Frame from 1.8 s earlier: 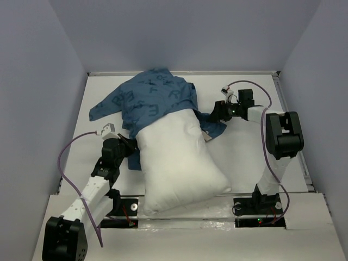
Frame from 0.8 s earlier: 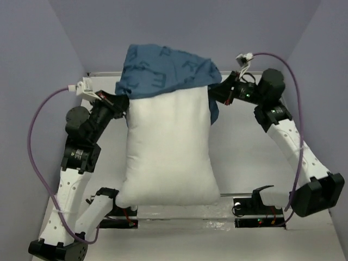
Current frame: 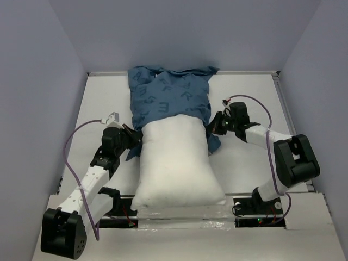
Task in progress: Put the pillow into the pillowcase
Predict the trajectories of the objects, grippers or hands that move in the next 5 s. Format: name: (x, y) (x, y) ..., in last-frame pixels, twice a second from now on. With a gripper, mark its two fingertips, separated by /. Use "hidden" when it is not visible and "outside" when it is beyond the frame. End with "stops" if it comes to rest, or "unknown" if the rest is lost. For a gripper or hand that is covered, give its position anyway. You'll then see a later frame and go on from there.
white pillow: (175, 148) (177, 158) (182, 137) (189, 96) (187, 58) (187, 49) (195, 39) (199, 45) (197, 37) (201, 37) (199, 40)
blue cartoon-print pillowcase: (171, 103) (171, 109) (167, 109) (162, 106) (175, 111) (175, 105) (169, 94) (179, 90) (175, 73) (184, 81) (187, 88)
robot's left gripper: (142, 132)/(142, 132) (144, 147)/(144, 147) (152, 126)/(152, 126) (135, 89)/(135, 89) (135, 81)/(135, 81) (118, 40)/(118, 40) (106, 12)/(106, 12) (123, 30)/(123, 30) (114, 5)/(114, 5) (146, 2)/(146, 2) outside
robot's right gripper: (203, 129)/(203, 129) (201, 144)/(201, 144) (196, 129)/(196, 129) (204, 86)/(204, 86) (218, 32)/(218, 32) (228, 24)/(228, 24) (256, 15)/(256, 15) (254, 25)/(254, 25) (256, 17)/(256, 17) (248, 23)/(248, 23) (269, 14)/(269, 14)

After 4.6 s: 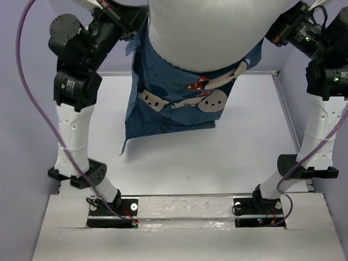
white pillow: (202, 37) (198, 41) (194, 46) (190, 50) (180, 53) (181, 53) (190, 56) (186, 61) (192, 68) (189, 70) (186, 73)
blue cartoon-print pillowcase: (186, 83) (187, 89) (188, 95) (189, 102) (184, 95) (183, 95) (185, 94) (181, 91) (192, 93) (188, 84) (183, 75)
robot's left gripper: (147, 4)/(147, 4) (134, 11)/(134, 11) (135, 12)/(135, 12) (138, 38)/(138, 38) (130, 34)/(130, 34) (110, 27)/(110, 27) (125, 27)/(125, 27) (125, 21)/(125, 21) (113, 29)/(113, 29) (107, 11)/(107, 11) (97, 8)/(97, 8)
robot's right gripper: (254, 20)/(254, 20) (267, 24)/(267, 24) (268, 17)/(268, 17) (253, 27)/(253, 27) (252, 34)/(252, 34) (269, 24)/(269, 24) (268, 23)/(268, 23) (263, 24)/(263, 24) (274, 22)/(274, 22) (266, 15)/(266, 15) (283, 15)/(283, 15)

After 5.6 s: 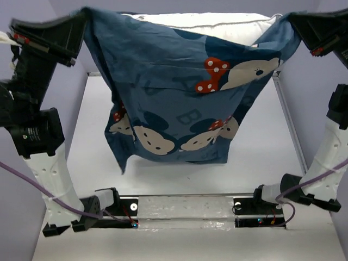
white pillow: (187, 79) (182, 82) (187, 94) (150, 109) (147, 108) (149, 110) (153, 112) (156, 115) (158, 117) stops
blue cartoon-print pillowcase: (182, 82) (179, 83) (183, 94) (144, 106) (143, 107) (147, 110) (150, 114) (153, 117) (156, 120) stops
robot's left gripper: (87, 8)/(87, 8) (77, 7)/(77, 7) (68, 26)/(68, 26) outside (75, 9)/(75, 9) (170, 20)/(170, 20) (202, 62)/(215, 68) (188, 56)/(208, 61) (135, 67)/(163, 69) (116, 144)/(132, 134) (116, 144)/(127, 133)
robot's right gripper: (294, 10)/(294, 10) (299, 20)/(299, 20) (301, 39)/(301, 39) (269, 78)/(269, 78) (172, 150)/(172, 150) (179, 146)/(179, 146) (206, 160)/(206, 160) (221, 148)/(235, 149) (218, 113)/(228, 115) (210, 126)/(222, 126) (208, 156)/(215, 158)

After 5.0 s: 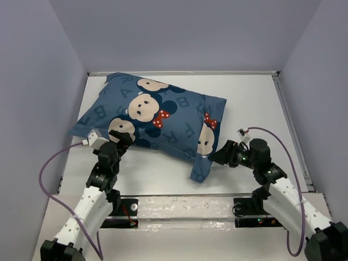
white pillow: (158, 117) (158, 117) (158, 116) (133, 150) (133, 146) (142, 131) (145, 122) (146, 121) (145, 120) (137, 117) (130, 117)
blue cartoon-print pillowcase: (156, 120) (156, 120) (156, 117) (129, 149) (129, 145) (137, 132) (141, 125) (141, 123) (141, 123) (136, 120) (133, 122)
robot's left gripper: (116, 144)/(127, 133) (117, 136)/(127, 126) (121, 125)/(121, 125) (86, 113)/(86, 113) (106, 81)/(106, 81) (136, 74)/(156, 70) (185, 118)/(205, 126) (198, 110)/(214, 120) (192, 115)/(200, 120) (179, 105)/(180, 105) (172, 112)/(173, 112)
robot's right gripper: (207, 156)/(215, 158) (203, 156)/(208, 158) (203, 150)/(203, 150) (212, 145)/(212, 145) (201, 144)/(201, 144) (204, 109)/(206, 113) (224, 100)/(227, 102) (214, 128)/(218, 131) (212, 127)/(212, 127) (216, 119)/(216, 119) (208, 122)/(209, 122)

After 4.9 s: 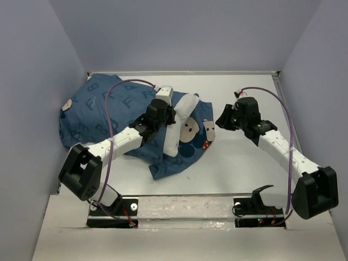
white pillow: (130, 117) (129, 117) (128, 117) (128, 117) (128, 117) (127, 117) (127, 117) (128, 117) (128, 117) (137, 118) (144, 120)
blue cartoon-print pillowcase: (133, 122) (133, 122) (132, 122) (131, 122) (130, 122) (129, 122) (130, 122) (130, 122) (130, 122) (140, 123) (146, 125)
robot's left gripper: (173, 112)/(174, 112) (171, 112)/(172, 112) (169, 111)/(170, 111) (167, 111)/(168, 111) (167, 113)/(168, 113) (166, 113)/(167, 113) (165, 113)/(166, 113) (166, 114)/(167, 113) (166, 114)/(167, 114) (168, 109)/(170, 109) (178, 122)/(179, 123)
robot's right gripper: (216, 122)/(219, 123) (181, 133)/(189, 133) (171, 136)/(177, 136) (183, 137)/(183, 137) (172, 137)/(181, 136) (175, 131)/(175, 131) (194, 135)/(194, 135) (188, 133)/(200, 132) (182, 132)/(188, 132) (206, 131)/(206, 131) (228, 119)/(228, 119)

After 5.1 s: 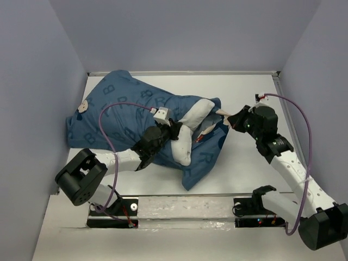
white pillow: (145, 121) (145, 121) (151, 123) (157, 106) (166, 101) (166, 102) (165, 103) (165, 103) (165, 103) stops
blue cartoon-print pillowcase: (147, 125) (151, 122) (156, 125) (160, 113) (167, 106) (167, 106) (165, 107) (165, 107) (165, 107) stops
robot's left gripper: (178, 123)/(179, 123) (184, 127)/(186, 128) (192, 121)/(193, 121) (186, 111)/(188, 111) (191, 100)/(192, 100) (190, 113)/(191, 114) (190, 116)/(191, 116) stops
robot's right gripper: (230, 116)/(230, 116) (233, 92)/(233, 92) (229, 102)/(229, 102) (222, 136)/(222, 136) (217, 130)/(217, 130) (218, 138)/(227, 138) (198, 138)/(199, 137) (198, 152)/(210, 148) (200, 152)/(200, 152) (201, 136)/(215, 134) (202, 128)/(203, 129)

